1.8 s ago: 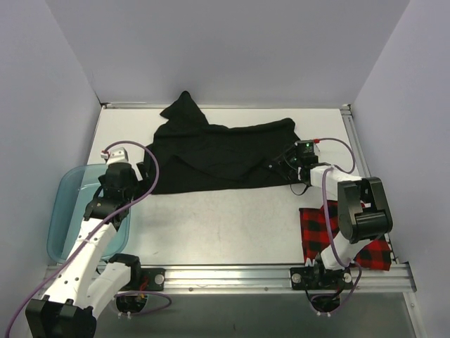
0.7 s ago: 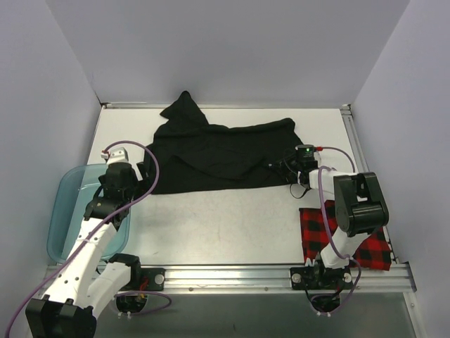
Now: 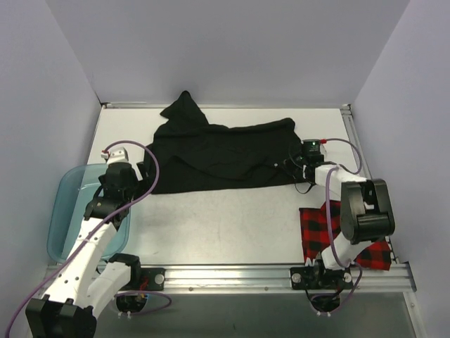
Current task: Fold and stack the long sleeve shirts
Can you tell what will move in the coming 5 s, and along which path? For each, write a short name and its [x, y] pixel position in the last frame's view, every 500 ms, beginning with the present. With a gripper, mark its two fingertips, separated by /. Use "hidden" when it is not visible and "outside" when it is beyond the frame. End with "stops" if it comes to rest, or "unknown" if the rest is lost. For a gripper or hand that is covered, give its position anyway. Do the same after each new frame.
left gripper: [141, 164]/[149, 179] [141, 164]/[149, 179] [141, 164]/[149, 179] [143, 164]/[151, 179] [175, 152]/[176, 177] [180, 165]/[180, 182] [177, 171]/[170, 185] [174, 174]/[162, 188] [171, 174]/[158, 189] [190, 157]/[176, 175] [188, 159]/[177, 174]
right gripper: [280, 163]/[283, 168] [292, 155]/[296, 161] [295, 151]/[301, 160] [293, 144]/[302, 158] [289, 161]/[301, 173] [289, 167]/[300, 177] [291, 171]/[300, 179] [296, 173]/[304, 180] [298, 169]/[308, 178] [279, 153]/[294, 164] [282, 152]/[295, 165]

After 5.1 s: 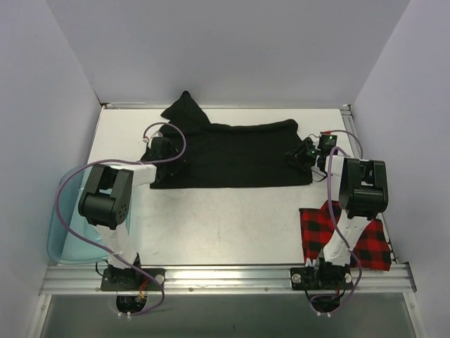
black long sleeve shirt: [223, 151] [223, 151] [222, 151] [219, 153] [218, 155] [219, 156] [220, 170] [220, 177] [219, 180] stops
left gripper: [185, 162]/[174, 175] [170, 162]/[158, 177] [162, 172]/[151, 184] [160, 173]/[149, 185] [167, 175]/[152, 187] [182, 181]/[160, 190] [186, 203]/[160, 210] [182, 191]/[157, 197] [186, 181]/[157, 188] [183, 172]/[156, 180] [177, 149]/[152, 160]
right gripper: [285, 154]/[298, 168] [273, 140]/[291, 154] [212, 158]/[229, 167] [243, 159]/[260, 167] [259, 167]/[277, 173] [261, 180]/[279, 185] [268, 203]/[288, 204] [279, 184]/[300, 188] [283, 164]/[302, 169] [291, 161]/[308, 168] [297, 153]/[314, 161]

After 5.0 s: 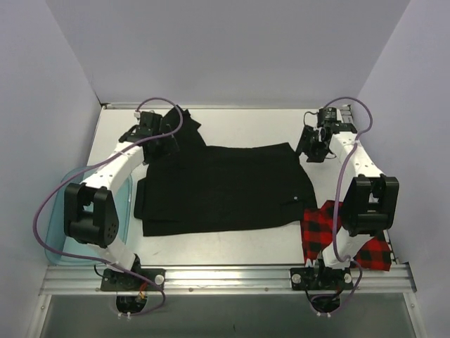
black long sleeve shirt: [219, 183] [219, 183] [219, 183] [219, 183] [219, 183] [219, 183] [219, 182] [219, 187] [218, 193] stops
left gripper: [177, 149]/[152, 161] [172, 145]/[149, 154] [167, 143]/[148, 149] [164, 145]/[150, 148] [163, 145]/[153, 148] [162, 146]/[154, 148] [160, 147]/[156, 149] [156, 156]/[151, 158] [151, 170]/[147, 171] [150, 184]/[146, 185] [149, 185]/[144, 187]
right gripper: [297, 153]/[314, 161] [295, 148]/[313, 156] [293, 145]/[311, 153] [291, 144]/[307, 152] [284, 140]/[298, 148] [284, 141]/[294, 146] [287, 142]/[291, 145] [291, 151]/[294, 154] [293, 163]/[299, 166] [291, 170]/[306, 177] [290, 176]/[305, 182]

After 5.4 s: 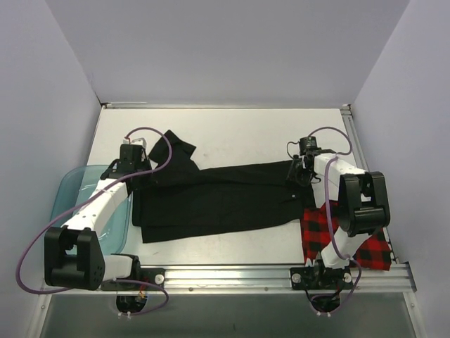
left gripper: [148, 186]/[143, 188] [152, 192]/[140, 194] [157, 180]/[146, 182] [163, 163]/[154, 164] [168, 146]/[163, 147] [169, 173]/[163, 174] [175, 202]/[169, 204] [188, 173]/[181, 174] [199, 158]/[190, 159] [198, 156]/[192, 157] [216, 181]/[211, 183]
right gripper: [289, 180]/[303, 185] [286, 173]/[301, 179] [276, 177]/[291, 183] [263, 185]/[278, 191] [251, 193]/[266, 198] [255, 192]/[270, 199] [260, 198]/[275, 203] [263, 199]/[278, 205] [268, 205]/[282, 209] [271, 210]/[285, 213] [278, 211]/[292, 216]

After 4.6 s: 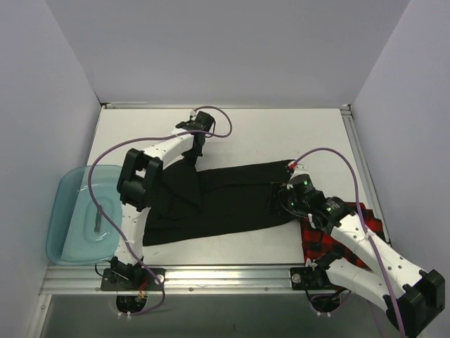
black long sleeve shirt: [216, 200] [220, 202] [222, 203] [223, 205] [223, 206] [223, 204] stops
left gripper: [196, 156]/[191, 156] [223, 190]/[218, 192] [241, 230]/[236, 233] [256, 245]/[250, 247] [250, 251]/[245, 253] [244, 209]/[238, 212] [236, 162]/[223, 168] [209, 158]/[192, 164] [194, 170]/[178, 175] [188, 173]/[171, 178] [183, 170]/[166, 175]
right gripper: [271, 211]/[285, 214] [280, 211]/[294, 216] [290, 215]/[302, 220] [292, 220]/[305, 223] [292, 222]/[306, 225] [290, 221]/[303, 224] [276, 210]/[289, 214] [259, 192]/[271, 195] [248, 185]/[258, 186] [240, 181]/[249, 182] [238, 178]/[243, 179]

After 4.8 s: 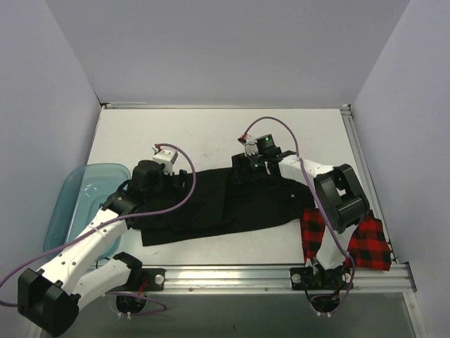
left gripper: [184, 171]/[167, 176] [182, 170]/[164, 174] [179, 168]/[160, 172] [171, 166]/[139, 168] [163, 166]/[123, 168] [158, 166]/[118, 170] [154, 165]/[113, 170] [151, 164]/[111, 170] [151, 164]/[111, 171] [156, 165]/[120, 171] [162, 166]/[130, 171]
right gripper: [237, 177]/[243, 179] [238, 178]/[244, 179] [241, 178]/[246, 180] [241, 186]/[246, 189] [240, 191]/[245, 193] [246, 202]/[251, 203] [253, 227]/[258, 228] [240, 258]/[246, 257] [231, 196]/[237, 196] [250, 178]/[256, 178] [271, 169]/[279, 169]

